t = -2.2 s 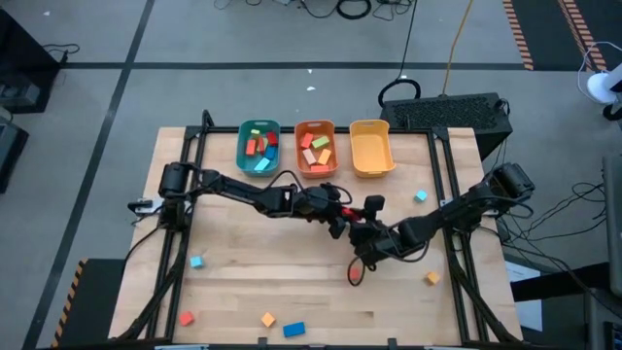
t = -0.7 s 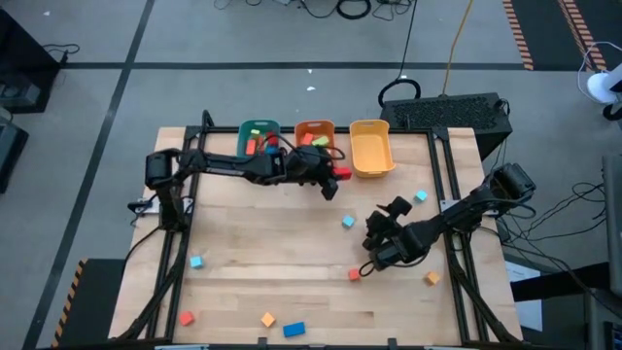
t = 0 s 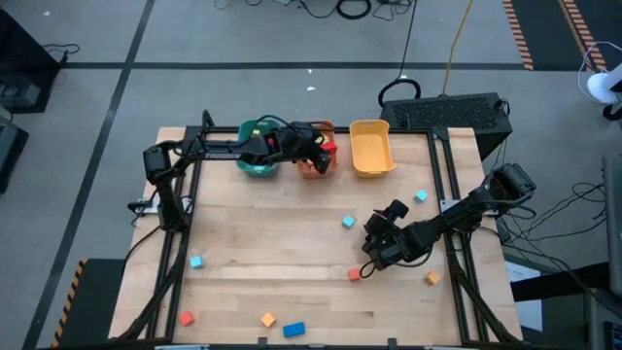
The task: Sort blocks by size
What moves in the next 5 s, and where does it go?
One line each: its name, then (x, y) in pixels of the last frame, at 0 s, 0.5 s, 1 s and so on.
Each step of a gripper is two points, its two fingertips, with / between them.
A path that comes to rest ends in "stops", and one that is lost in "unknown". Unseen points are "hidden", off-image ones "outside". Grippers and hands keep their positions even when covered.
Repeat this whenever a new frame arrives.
red rectangular block: (328, 148) (317, 147) stops
robot's left gripper: (323, 147)/(329, 151) (314, 146)/(319, 151) (310, 148)/(316, 154) (310, 147)/(317, 155) (313, 147)/(321, 157) (327, 172)/(333, 185) (323, 192)/(329, 207) (318, 203)/(324, 218) (276, 221)/(282, 236) (234, 247)/(235, 265) (280, 299)/(276, 318)
robot's right gripper: (364, 224)/(373, 211) (362, 225)/(371, 212) (360, 223)/(370, 210) (360, 223)/(370, 211) (360, 223)/(370, 210) (362, 227)/(370, 214) (360, 227)/(369, 215) (354, 230)/(362, 217) (345, 236)/(352, 222) stops

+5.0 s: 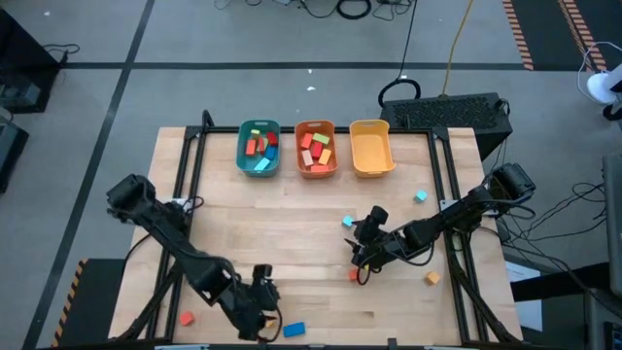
blue rectangular block: (294, 330) (294, 330) (294, 330) (294, 330) (295, 325) (304, 310) (315, 279) (327, 220) (326, 176) (323, 165) (320, 154)
robot's left gripper: (280, 299)/(276, 318) (289, 309)/(288, 328) (295, 317)/(295, 336) (293, 323)/(294, 342) (289, 316)/(291, 330) (298, 308)/(299, 318) (308, 275)/(310, 284) (318, 217)/(321, 226) (316, 175)/(319, 182) (310, 147)/(313, 154) (311, 145)/(315, 150)
robot's right gripper: (345, 238)/(352, 223) (345, 238)/(352, 223) (347, 244)/(354, 230) (348, 248)/(355, 234) (344, 247)/(351, 233) (342, 249)/(349, 234) (342, 249)/(348, 234) (343, 252)/(348, 237) (343, 247)/(347, 232) (341, 235)/(346, 220) (341, 233)/(346, 218)

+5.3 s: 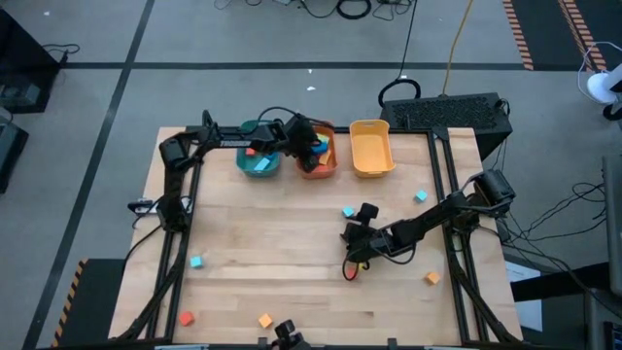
robot's left gripper: (310, 148)/(314, 155) (310, 145)/(316, 154) (319, 141)/(324, 152) (324, 168)/(328, 181) (333, 184)/(335, 198) (335, 186)/(337, 200) (335, 182)/(336, 197) (335, 182)/(336, 197) (335, 183)/(336, 197) (334, 181)/(336, 195) (330, 178)/(333, 192)
robot's right gripper: (341, 233)/(346, 218) (340, 232)/(346, 218) (356, 218)/(363, 204) (390, 201)/(399, 188) (405, 194)/(416, 183) (411, 200)/(422, 189) (415, 200)/(426, 191) (416, 198)/(421, 194) (399, 186)/(404, 183) (370, 161)/(375, 157) (364, 157)/(369, 153)

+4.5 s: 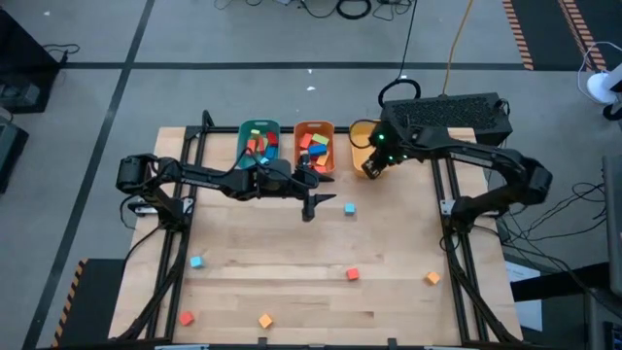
robot's left gripper: (334, 181)/(336, 195) (330, 178)/(333, 192) (329, 179)/(331, 193) (330, 178)/(332, 193) (334, 183)/(336, 196) (345, 195)/(347, 208) (350, 203)/(352, 215) (348, 202)/(349, 210) (352, 200)/(353, 207) (356, 202)/(357, 208) (359, 204)/(359, 209)
robot's right gripper: (370, 161)/(375, 157) (364, 157)/(369, 153) (365, 153)/(370, 150) (364, 152)/(372, 147) (368, 152)/(376, 145) (366, 183)/(371, 173) (363, 198)/(367, 186) (362, 205)/(366, 193) (364, 213)/(366, 201) (363, 214)/(362, 201) (360, 217)/(358, 202)

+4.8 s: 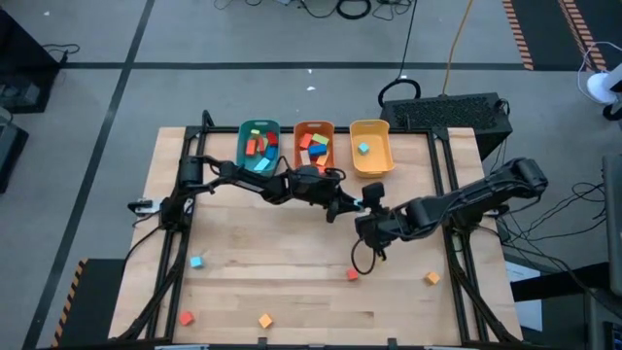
light blue cube: (359, 203) (359, 205) (359, 206) (367, 197) hidden hidden hidden hidden (369, 153) stops
robot's left gripper: (358, 203)/(359, 208) (359, 205)/(359, 210) (359, 206)/(359, 214) (357, 204)/(356, 212) (357, 209)/(356, 217) (357, 209)/(356, 218) (356, 210)/(356, 218) (354, 211)/(353, 220) (351, 219)/(348, 232) (352, 245)/(349, 260) (346, 259)/(346, 275)
robot's right gripper: (361, 217)/(359, 203) (360, 213)/(358, 202) (360, 209)/(359, 202) (374, 183)/(376, 176) (371, 156)/(375, 150) (368, 152)/(373, 147) (366, 157)/(371, 152) (364, 154)/(370, 147) (378, 156)/(384, 148) (391, 182)/(396, 174) (385, 203)/(390, 194)

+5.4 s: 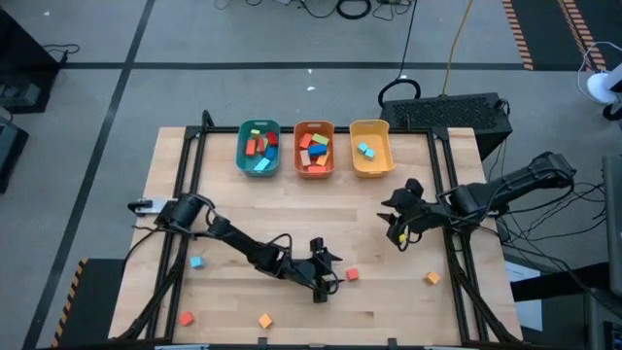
red cube: (352, 274) (352, 274) (352, 273) (353, 272) (354, 268) (356, 265) (363, 243) (367, 215) (369, 210) stops
robot's left gripper: (342, 261)/(344, 281) (349, 265)/(351, 288) (349, 262)/(352, 280) (351, 265)/(354, 282) (353, 266)/(355, 278) (355, 263)/(357, 272) (362, 239)/(364, 248) (366, 214)/(368, 220) (369, 209)/(371, 215) (370, 212)/(371, 216) (368, 207)/(369, 214)
robot's right gripper: (377, 213)/(382, 204) (378, 218)/(382, 209) (378, 218)/(382, 209) (378, 218)/(382, 208) (377, 220)/(379, 213) (375, 221)/(376, 217) (378, 235)/(378, 232) (377, 222)/(377, 210) (372, 223)/(372, 206) (367, 217)/(367, 208) (367, 208)/(367, 200)

